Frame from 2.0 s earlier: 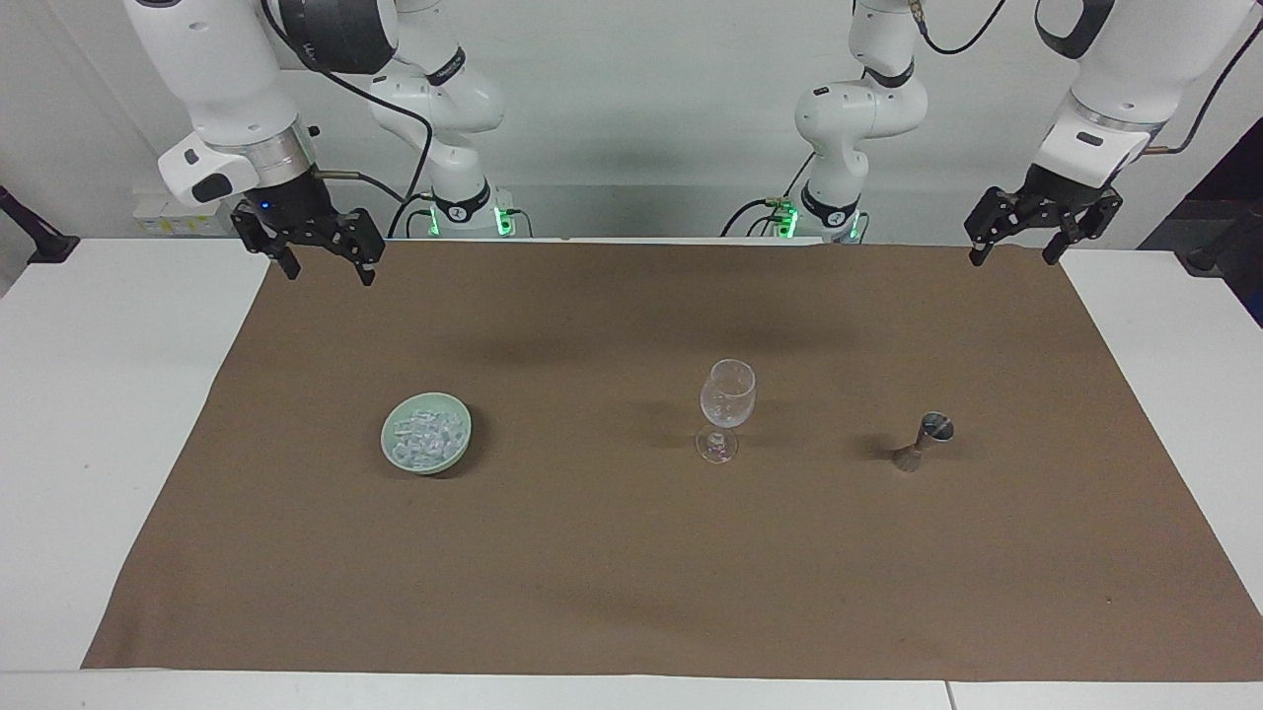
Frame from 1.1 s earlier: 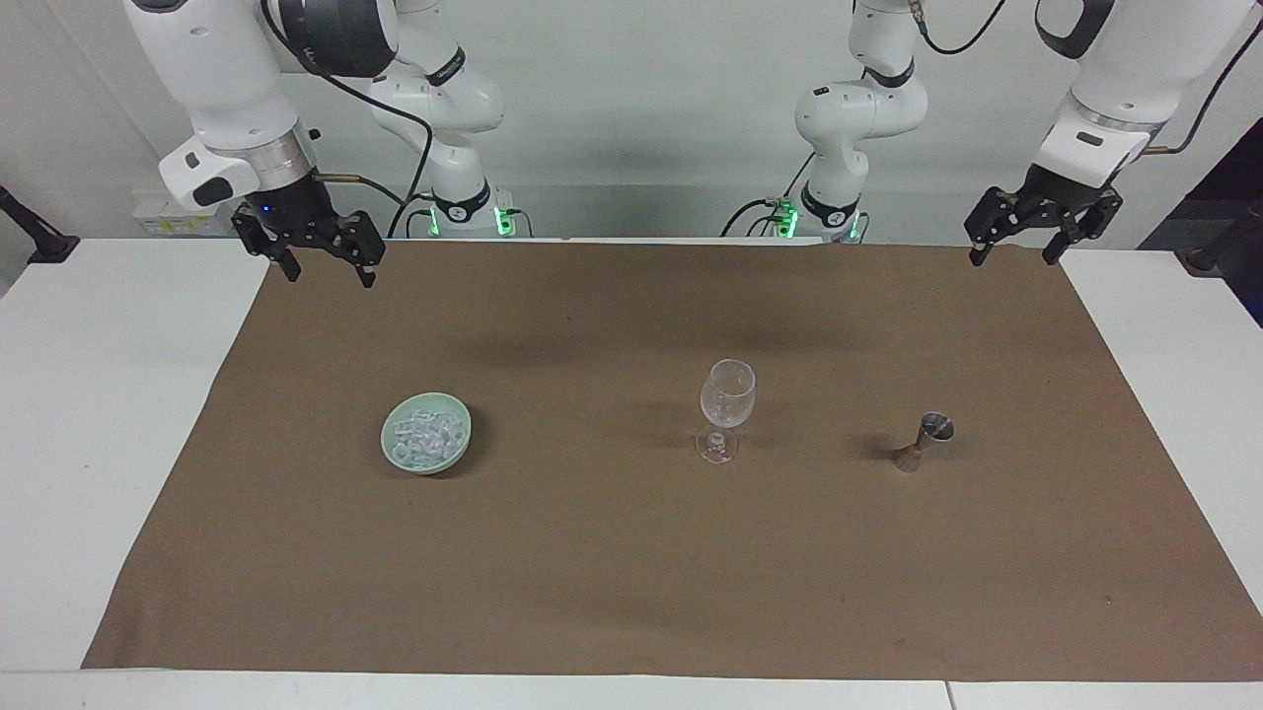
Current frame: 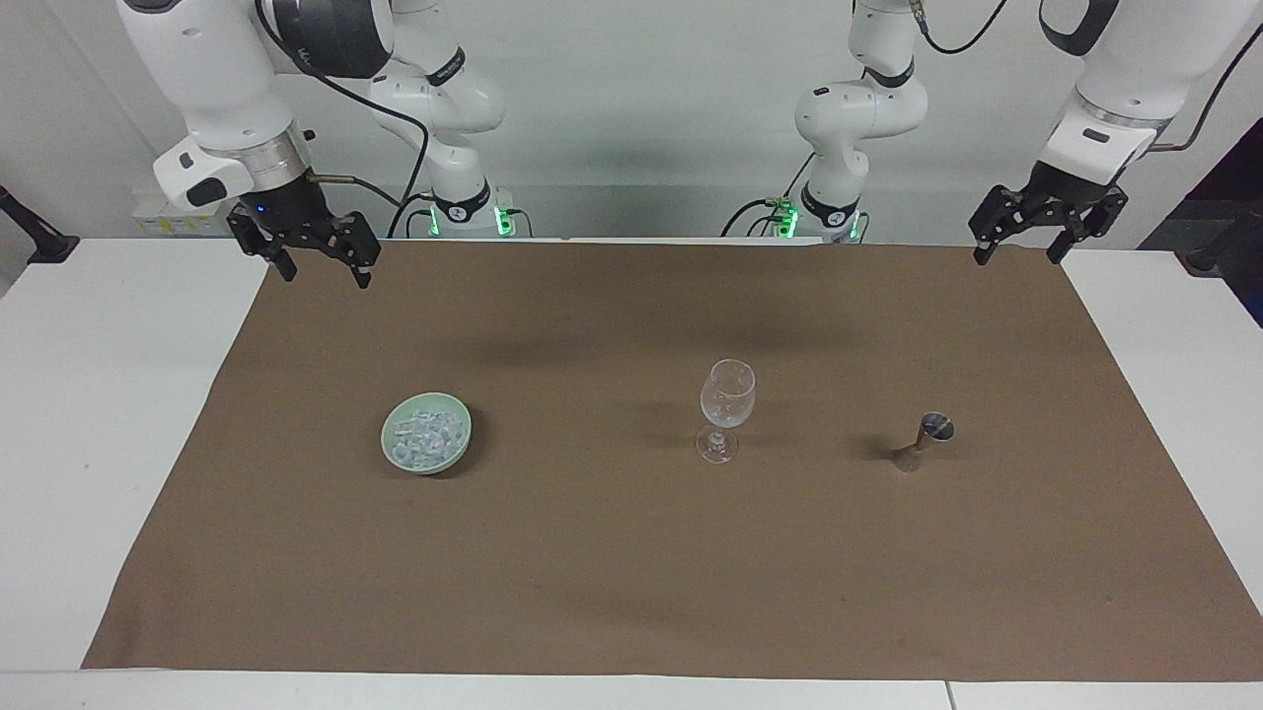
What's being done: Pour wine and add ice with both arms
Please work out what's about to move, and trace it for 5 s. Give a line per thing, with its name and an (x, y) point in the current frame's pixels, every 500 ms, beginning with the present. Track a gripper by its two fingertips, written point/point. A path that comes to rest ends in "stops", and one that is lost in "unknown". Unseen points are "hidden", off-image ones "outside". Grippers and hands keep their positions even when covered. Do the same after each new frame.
robot's left gripper: (983, 259)/(1051, 257) (991, 254)/(1059, 251) (992, 243)/(1060, 240) (982, 260)/(1048, 257) (969, 280)/(1033, 280) (983, 287)/(1054, 295) (984, 294)/(1054, 303) (987, 322)/(1056, 334) (1002, 332)/(1064, 364) (1003, 363)/(1046, 414) (980, 414)/(1008, 468)

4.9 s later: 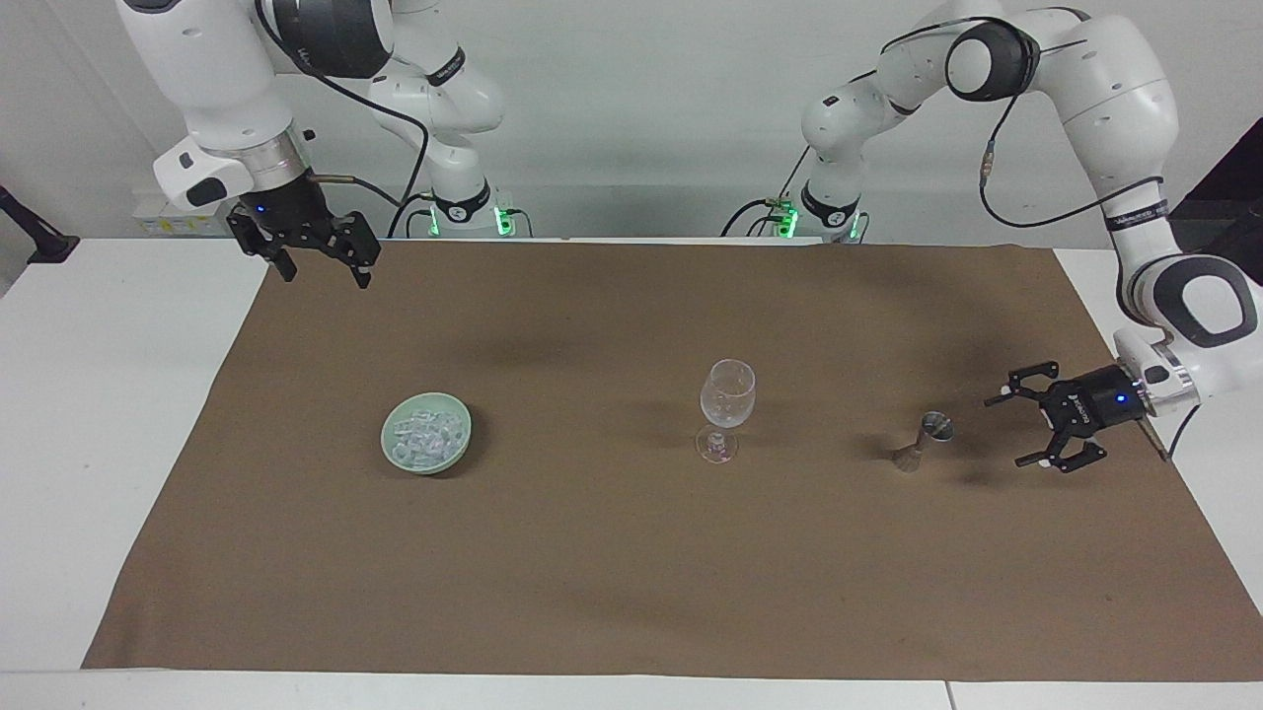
metal jigger: (924, 442) (924, 442) (924, 442) (924, 442) (924, 442) (923, 441) (922, 440) (880, 424) (850, 413) (831, 402) (817, 388)
robot's left gripper: (989, 407)/(1019, 461) (944, 424)/(965, 479) (924, 426)/(945, 479) (914, 428)/(933, 474) (909, 436)/(920, 464) (911, 443)/(916, 456) (908, 438)/(912, 449) (872, 422)/(875, 434) (840, 410)/(842, 422) (818, 406)/(820, 418) (801, 393)/(802, 405)

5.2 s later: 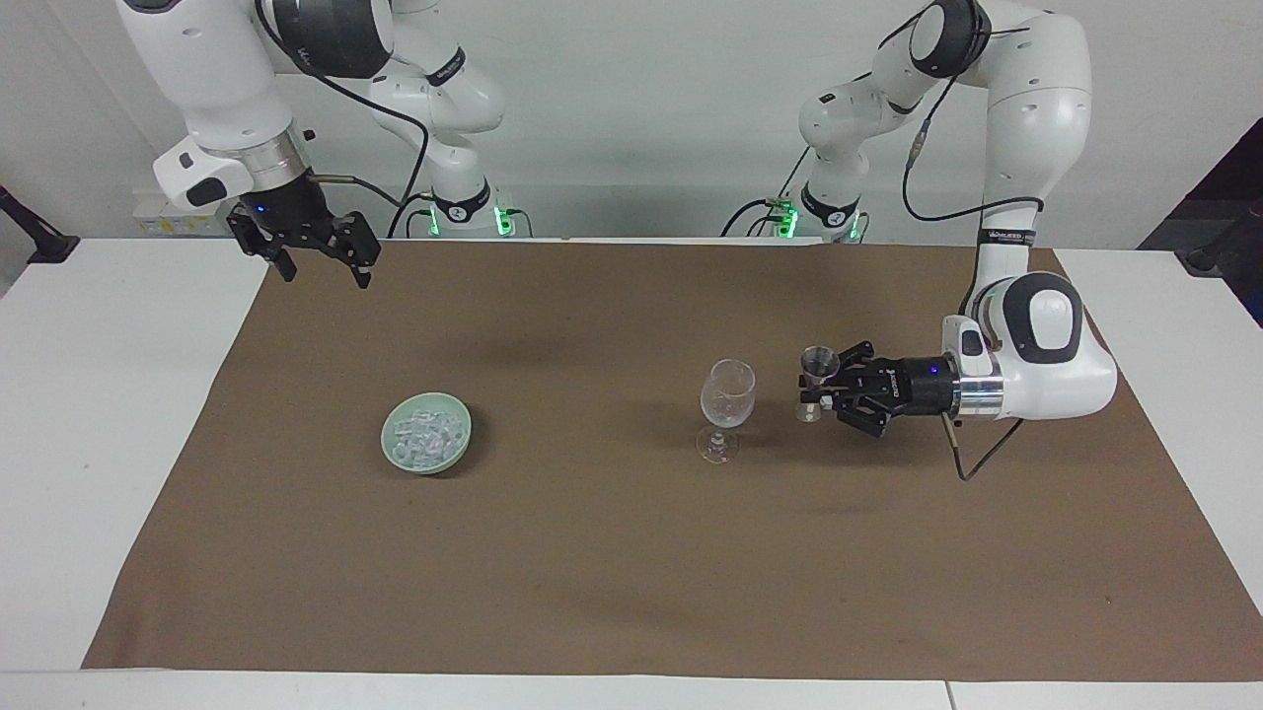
metal jigger: (813, 383) (794, 377) (789, 377) stops
robot's left gripper: (802, 385)/(803, 397) (784, 378)/(786, 391) (777, 379)/(779, 391) (780, 384)/(782, 397) (779, 380)/(782, 393) (786, 377)/(788, 390) (784, 382)/(787, 395) (781, 383)/(784, 395) stops

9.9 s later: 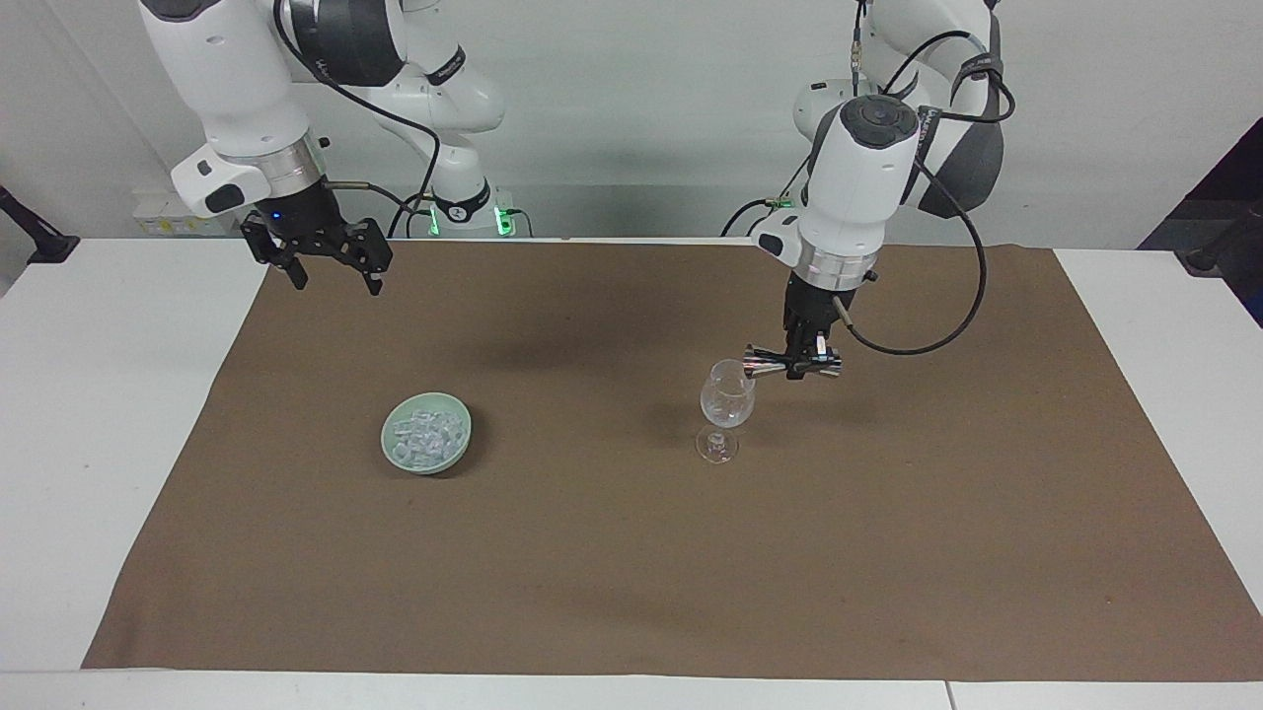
metal jigger: (793, 365) (793, 365) (788, 369) (824, 384) (879, 395) (895, 398) (966, 398) (1024, 400) (1026, 404) (1023, 403) (1008, 406)
robot's left gripper: (791, 366)/(795, 377) (791, 369)/(794, 380) (789, 372)/(792, 382) (821, 382)/(826, 394) (878, 398)/(883, 410) (912, 407)/(917, 421) (973, 408)/(979, 421) (1003, 407)/(1009, 419) (1005, 408)/(1012, 419) (1001, 408)/(1008, 419) (992, 410)/(998, 422)
robot's right gripper: (306, 284)/(375, 289) (306, 284)/(375, 289) (306, 284)/(375, 289) (305, 285)/(374, 290) (303, 285)/(372, 291) (319, 324)/(386, 329) (340, 387)/(403, 391) (384, 412)/(440, 415) (403, 423)/(449, 430) (414, 424)/(453, 433) (419, 427)/(453, 436)

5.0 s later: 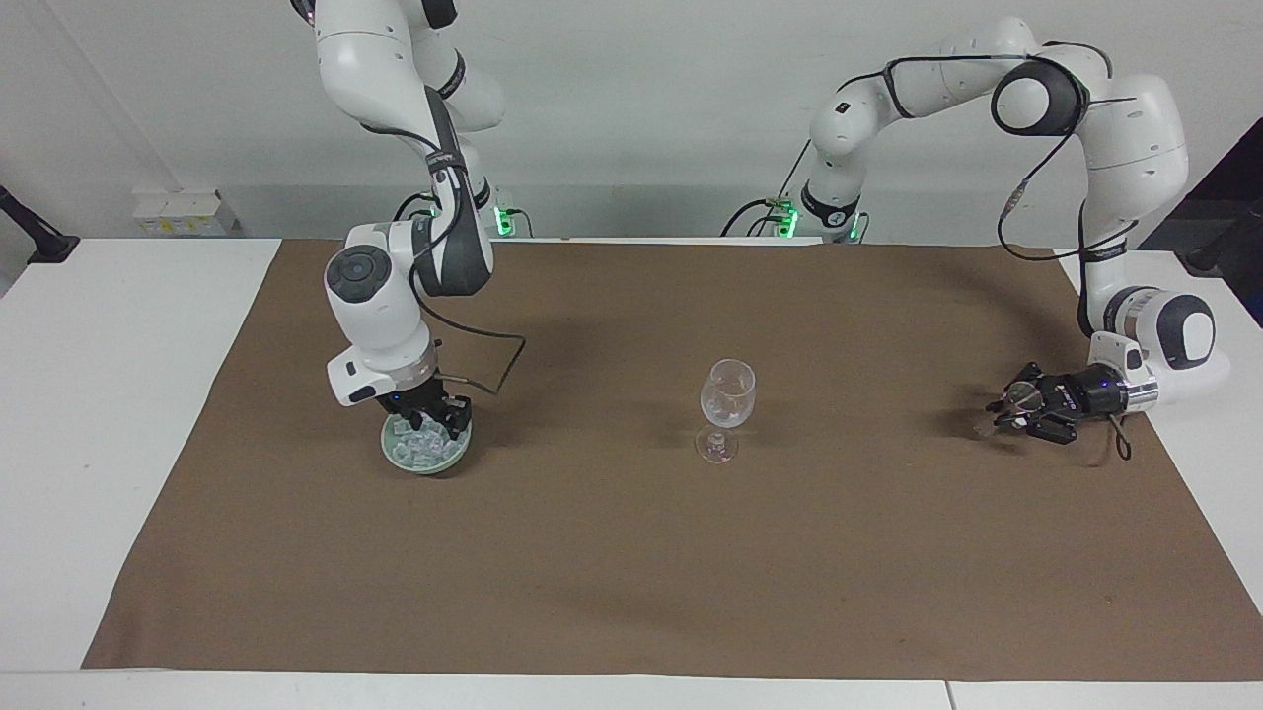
clear ice cube: (436, 436) (436, 436) (436, 436) (432, 438) (419, 424) (395, 379) (395, 339) (420, 328) (480, 326) (549, 326) (687, 351)
robot's left gripper: (992, 410)/(998, 421) (987, 411)/(993, 422) (981, 413)/(987, 424) (974, 416)/(979, 428) (972, 411)/(982, 434) (988, 396)/(1013, 445) (1033, 378)/(1062, 427) (1048, 341)/(1078, 395) (978, 314)/(1014, 376) (954, 334)/(1016, 382) (979, 347)/(1052, 387)
robot's right gripper: (419, 426)/(454, 435) (416, 430)/(449, 438) (427, 433)/(440, 437) (424, 433)/(437, 437) (410, 407)/(424, 412) (394, 370)/(409, 375) (384, 325)/(399, 330) (430, 321)/(444, 325) (494, 317)/(507, 321) (596, 316)/(608, 320) (692, 349)/(705, 354)

